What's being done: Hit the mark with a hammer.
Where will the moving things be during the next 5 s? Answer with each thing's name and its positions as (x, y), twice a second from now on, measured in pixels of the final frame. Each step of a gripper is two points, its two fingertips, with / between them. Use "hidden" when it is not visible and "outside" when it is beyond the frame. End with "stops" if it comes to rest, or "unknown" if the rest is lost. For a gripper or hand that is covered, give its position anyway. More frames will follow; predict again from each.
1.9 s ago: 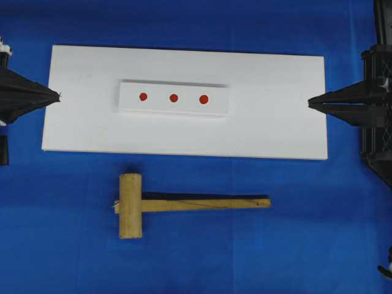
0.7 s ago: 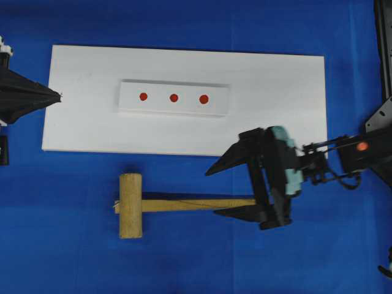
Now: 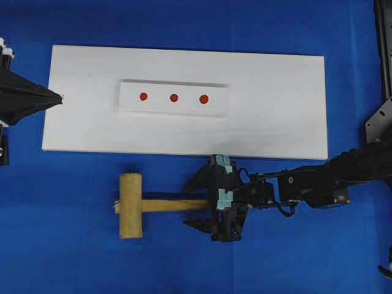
wooden mallet: (192, 206) (192, 207) (191, 208) (197, 196) (201, 149) (204, 127) (207, 106) (209, 88) stops
robot's left gripper: (59, 95)/(58, 98) (58, 95)/(58, 98) (58, 95)/(58, 98) (59, 95)/(58, 99) (60, 96)/(59, 100) (60, 96)/(59, 100) (60, 96)/(59, 100) (59, 95)/(59, 99) (62, 82)/(59, 103) (79, 66)/(73, 115) (137, 56)/(139, 103)
robot's right gripper: (183, 226)/(186, 190) (184, 211)/(185, 205) (180, 212)/(180, 205) (186, 199)/(185, 191) (190, 153)/(190, 146) (206, 109)/(207, 102) (201, 95)/(201, 87) (199, 88)/(199, 81) (197, 87)/(198, 80) stops

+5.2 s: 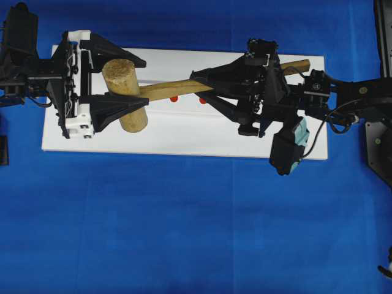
wooden mallet: (207, 89) (207, 86) (205, 86) (204, 89) (203, 95) (201, 102) (201, 105) (201, 105) (202, 108) (202, 96) (202, 74)
robot's left gripper: (147, 57)/(151, 103) (149, 72)/(151, 95) (149, 71)/(151, 95) (149, 75)/(150, 101) (147, 83)/(147, 111) (147, 88)/(147, 116) (147, 88)/(147, 116) (139, 79)/(138, 125) (77, 80)/(74, 127) (50, 81)/(46, 128) (51, 82)/(47, 128)
robot's right gripper: (195, 88)/(195, 81) (195, 88)/(195, 81) (191, 108)/(193, 58) (200, 125)/(201, 70) (200, 124)/(204, 70) (198, 105)/(198, 100) (198, 106)/(198, 102) (198, 106)/(199, 102) (204, 111)/(204, 106) (203, 101)/(203, 96) (201, 78)/(202, 74)

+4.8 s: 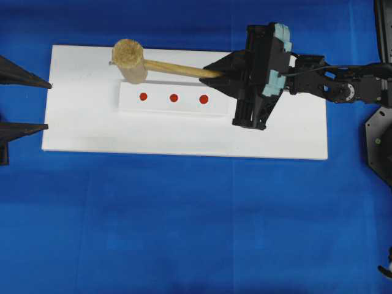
wooden mallet: (203, 72) (200, 77) (214, 77) (229, 78) (238, 85) (243, 97) (269, 79) (268, 88) (266, 96) (265, 89) (249, 92)
robot's right gripper: (202, 78)/(203, 74) (200, 82)/(201, 78) (201, 98)/(202, 94) (224, 89)/(225, 84) (233, 90)/(234, 86) (238, 103)/(239, 99) (263, 86)/(264, 82) (261, 104)/(262, 100) (259, 103)/(260, 99) (260, 95)/(261, 91) (243, 99)/(243, 95)

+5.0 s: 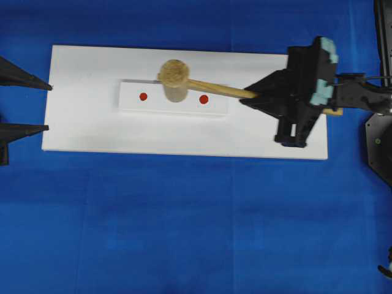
wooden mallet: (250, 92) (221, 91) (203, 91) (203, 92) (203, 96) (203, 97) (198, 101) (195, 104) (196, 103) (198, 101) (198, 105)
robot's left gripper: (52, 84)/(47, 130) (52, 85)/(48, 130) (64, 75)/(63, 120) (118, 67)/(122, 112) (152, 63)/(156, 110) (153, 75)/(155, 100) (153, 77)/(155, 102) (152, 79)/(154, 103) (152, 81)/(157, 97) (153, 94)/(159, 95) (153, 97)/(159, 99)
robot's right gripper: (243, 99)/(244, 95) (200, 97)/(201, 93) (197, 99)/(198, 95) (197, 98)/(198, 95) (197, 101)/(198, 97) (197, 104)/(198, 100) (197, 104)/(198, 99) (192, 120)/(201, 76) (193, 123)/(198, 76) (193, 122)/(197, 74) (194, 108)/(196, 88)

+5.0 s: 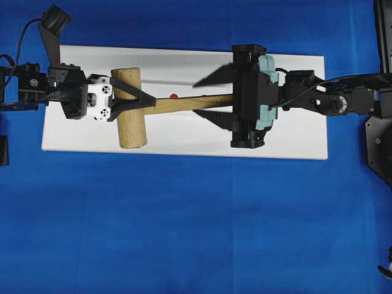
wooden mallet: (198, 105) (197, 104) (206, 104) (215, 105) (219, 114) (215, 163) (209, 203) (201, 210) (197, 209) stops
robot's left gripper: (153, 97)/(159, 99) (152, 95)/(158, 98) (151, 94)/(161, 99) (119, 95)/(126, 101) (88, 92)/(90, 103) (87, 81)/(89, 115) (88, 76)/(88, 120) (87, 77)/(88, 121) stops
robot's right gripper: (194, 108)/(196, 88) (195, 104)/(195, 97) (195, 104)/(195, 97) (212, 107)/(212, 100) (217, 109)/(218, 102) (211, 162)/(212, 155) (200, 210)/(201, 203) (190, 213)/(191, 206) (184, 212)/(186, 205) stops

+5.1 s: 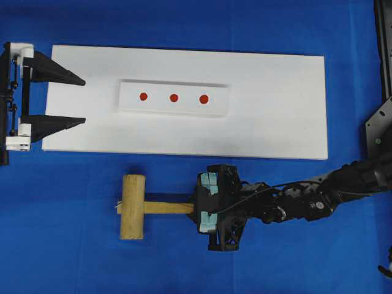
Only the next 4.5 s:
robot's left gripper: (86, 80)/(87, 123) (86, 80)/(87, 123) (86, 80)/(87, 123) (86, 80)/(87, 123) (87, 82)/(86, 125) (76, 81)/(74, 127) (66, 92)/(60, 139) (59, 99)/(54, 144) (55, 101)/(50, 145) unknown
robot's right gripper: (187, 214)/(188, 207) (186, 227)/(190, 194) (187, 227)/(189, 190) (190, 183)/(195, 147) (217, 137)/(223, 100) (281, 131)/(283, 92) (312, 132)/(315, 97) (317, 131)/(320, 96) (317, 131)/(320, 96) unknown

